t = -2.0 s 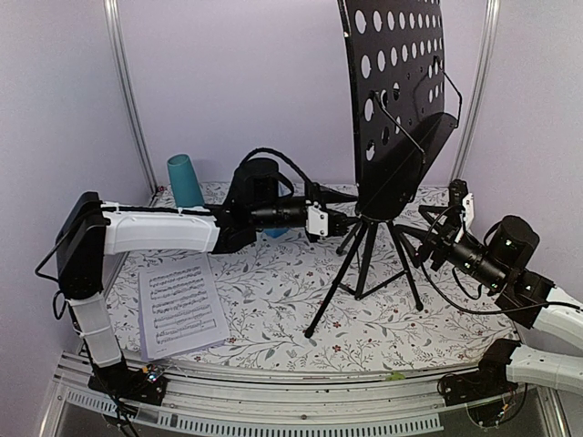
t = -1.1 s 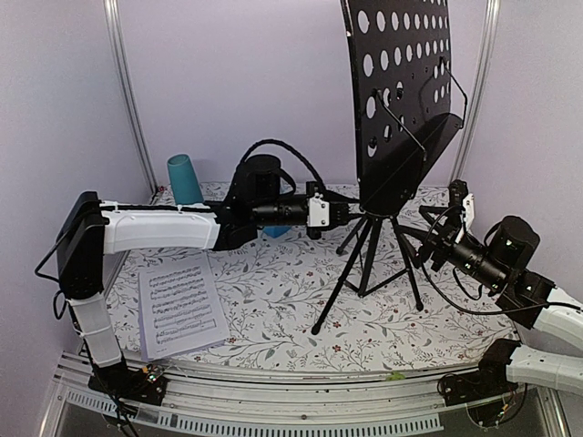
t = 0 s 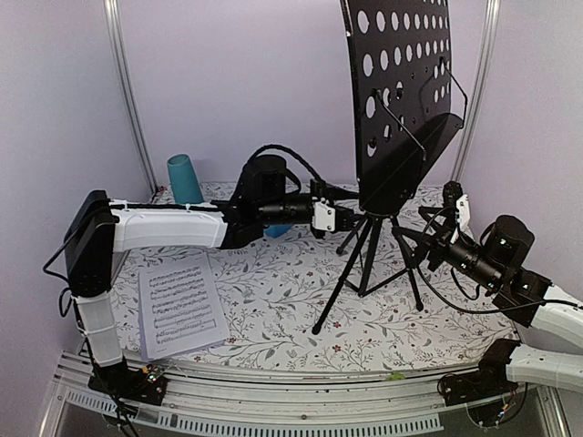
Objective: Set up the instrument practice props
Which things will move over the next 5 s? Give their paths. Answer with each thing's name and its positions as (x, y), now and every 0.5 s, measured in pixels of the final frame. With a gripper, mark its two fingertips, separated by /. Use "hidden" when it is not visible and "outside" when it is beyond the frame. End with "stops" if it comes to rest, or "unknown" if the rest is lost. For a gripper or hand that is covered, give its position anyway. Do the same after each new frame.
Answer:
black tripod music stand: (394, 147) (394, 147) (395, 147) (395, 151) (392, 155) stops
robot's left gripper: (363, 197)/(363, 216) (364, 198)/(363, 210) (365, 200)/(364, 212) (364, 208)/(363, 219) (362, 215)/(361, 224) (359, 216)/(357, 224) (360, 216)/(358, 223) (361, 214)/(360, 227) (342, 194)/(344, 222) (350, 198)/(352, 224) (357, 203)/(358, 227)
robot's right gripper: (394, 228)/(420, 210) (393, 231)/(419, 212) (393, 232)/(418, 213) (393, 232)/(418, 213) (390, 236)/(414, 215) (390, 220)/(412, 196) (373, 201)/(388, 185) (376, 197)/(379, 193) stops

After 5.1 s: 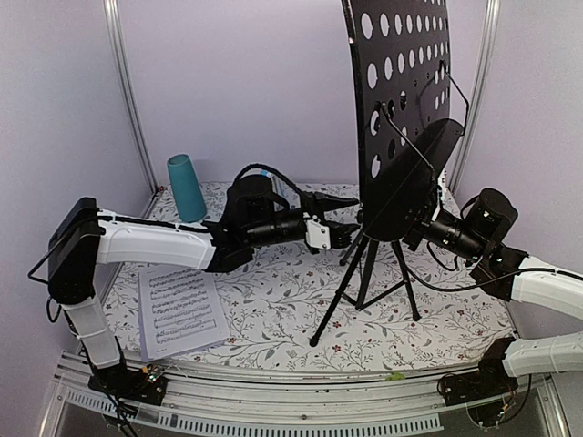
robot's left gripper: (358, 204)/(359, 226) (363, 211)/(363, 223) (365, 211)/(364, 223) (364, 222)/(358, 241) (350, 220)/(346, 238) (355, 199)/(355, 218) (360, 207)/(359, 222) (359, 208)/(359, 216) (360, 211)/(359, 215) (356, 207)/(361, 207) (350, 200)/(356, 201)

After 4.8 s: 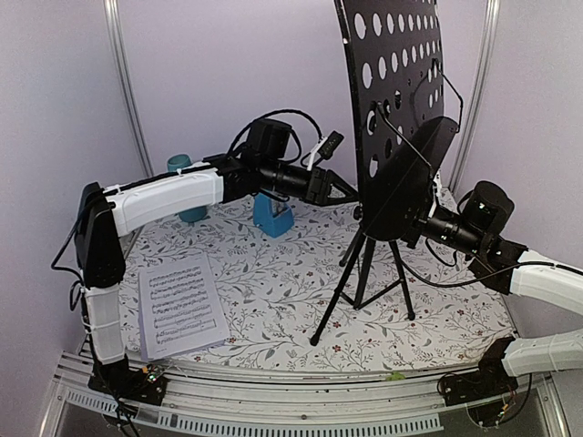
robot's left gripper: (351, 197)/(357, 197) (337, 195)/(345, 202) (334, 188)/(339, 214) (350, 192)/(353, 221) (355, 187)/(359, 216) (362, 188)/(365, 215) (361, 186)/(364, 211) (361, 181)/(365, 204) (360, 185)/(364, 206) (359, 187)/(363, 209) (354, 180)/(359, 202)

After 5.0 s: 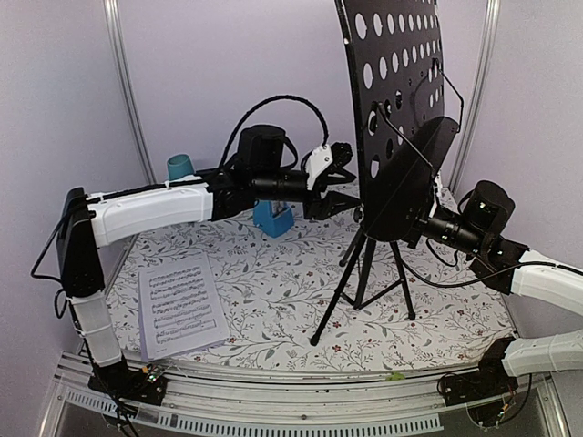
robot's left gripper: (354, 180)/(359, 202) (343, 182)/(348, 206) (346, 185)/(350, 210) (354, 190)/(358, 215) (355, 192)/(359, 216) (356, 197)/(360, 220) (355, 198)/(359, 220) (355, 201)/(358, 222) (358, 202)/(360, 222) (361, 205)/(362, 223) (355, 201)/(358, 218)

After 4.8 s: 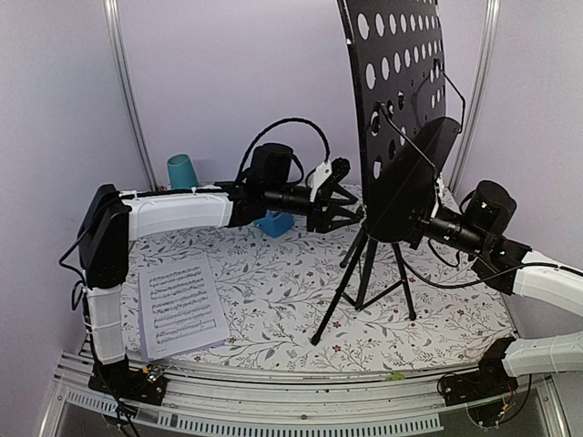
black tripod music stand: (393, 157) (398, 157) (398, 157) (400, 158) (408, 161) (416, 164) stops
robot's left gripper: (355, 201)/(358, 219) (350, 197)/(354, 214) (338, 170)/(345, 187) (326, 164)/(334, 180) (323, 163)/(331, 177) (323, 164)/(331, 178) (336, 171)/(342, 188) (352, 188)/(360, 198) (364, 196)/(382, 211) (366, 197)/(386, 213) (364, 203)/(382, 221)
robot's right gripper: (372, 203)/(374, 198) (385, 213)/(401, 196) (391, 231)/(417, 220) (372, 263)/(408, 265) (389, 266)/(423, 277) (403, 269)/(430, 274) (395, 250)/(423, 246) (395, 245)/(422, 237) stops

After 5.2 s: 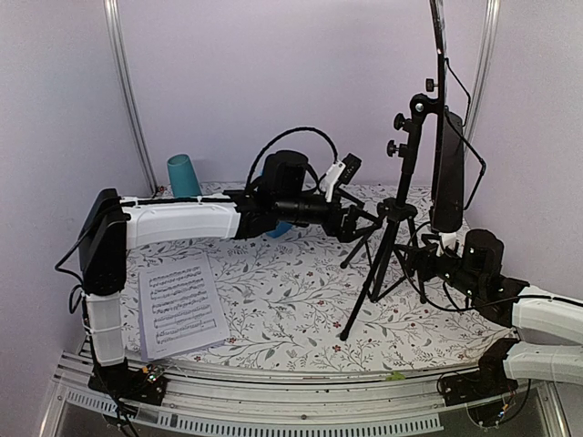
robot's left gripper: (363, 206)/(380, 224) (362, 203)/(377, 220) (363, 204)/(377, 220) (366, 195)/(381, 211) (366, 204)/(381, 219) (366, 201)/(382, 216) (365, 201)/(381, 216) (365, 201)/(381, 215) (364, 201)/(380, 216) (358, 194)/(376, 207) (348, 198)/(365, 205)
robot's right gripper: (395, 246)/(423, 237) (395, 247)/(423, 237) (395, 247)/(423, 237) (395, 247)/(423, 238) (395, 247)/(422, 238) (394, 248)/(421, 238) (395, 249)/(422, 238) (407, 229)/(433, 220) (402, 203)/(427, 196) stops

